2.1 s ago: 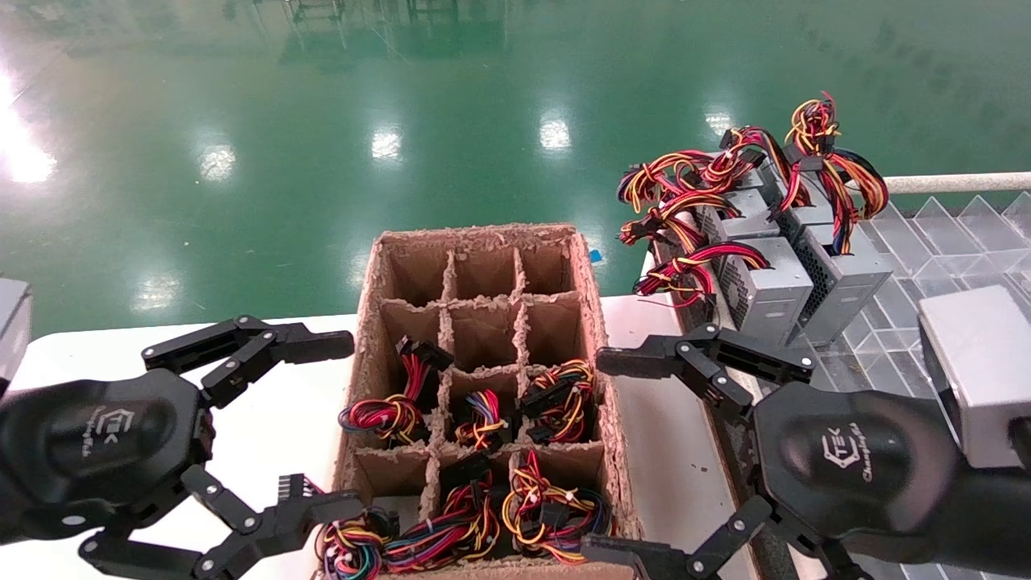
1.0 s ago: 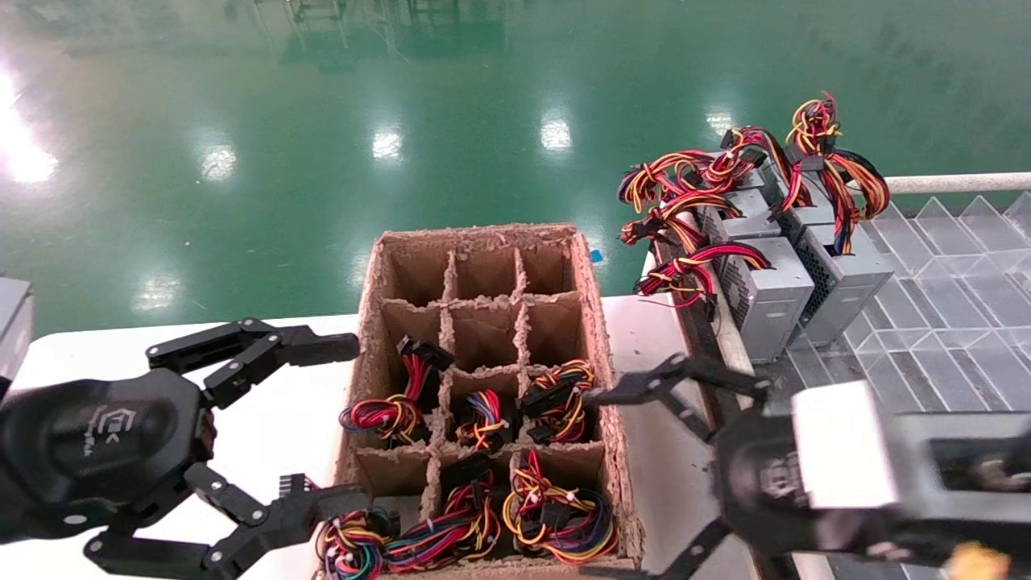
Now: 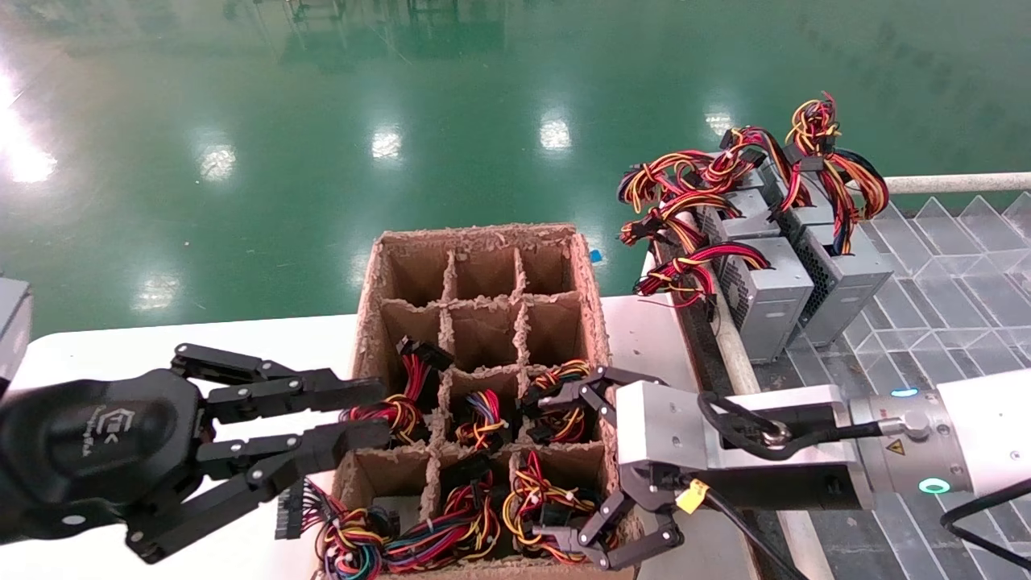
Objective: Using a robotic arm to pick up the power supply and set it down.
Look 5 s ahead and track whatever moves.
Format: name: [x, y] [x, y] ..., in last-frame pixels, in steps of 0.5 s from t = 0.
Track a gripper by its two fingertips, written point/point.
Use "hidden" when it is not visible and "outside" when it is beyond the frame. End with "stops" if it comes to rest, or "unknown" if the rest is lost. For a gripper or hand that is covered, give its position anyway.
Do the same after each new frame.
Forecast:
grey power supply with colored cables: [557, 511] [557, 508] [556, 504] [554, 500] [554, 498] [555, 484] [560, 455] [581, 363] [621, 224] [729, 207] [838, 237]
right gripper: [536, 404]/[533, 533] [543, 429]/[540, 550] [543, 436]/[537, 532] [540, 446]/[535, 503] [541, 457]/[540, 476] [536, 425]/[536, 436] [535, 351]/[535, 362] [568, 181]/[565, 195] [640, 31]/[634, 46] [787, 26]/[781, 38] [923, 72]/[917, 87]

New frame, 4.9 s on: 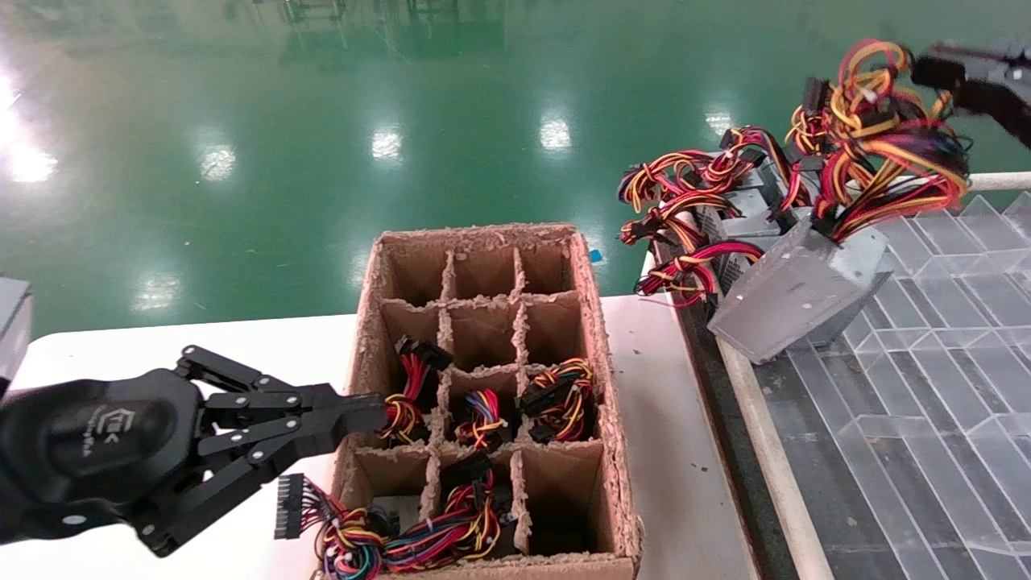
grey power supply with colored cables: [830, 221] [845, 277] [822, 296] [800, 316] [788, 333] [781, 344] stops
left gripper: [382, 404]/[385, 417] [382, 404]/[385, 417] [382, 404]/[385, 417] [382, 404]/[385, 417] [382, 404]/[385, 417] [382, 404]/[385, 417] [382, 402]/[386, 418] [380, 391]/[387, 430] [371, 368]/[381, 463] [358, 349]/[368, 494] [351, 343]/[360, 504]
right gripper: [918, 60]/[912, 76] [911, 113]/[905, 126] [857, 153]/[852, 166] [803, 193]/[799, 206] [776, 201]/[772, 219] [761, 181]/[733, 229] [728, 199]/[688, 285] [682, 249]/[644, 368] [634, 310]/[607, 463] [601, 357]/[585, 541] [595, 366]/[582, 557]

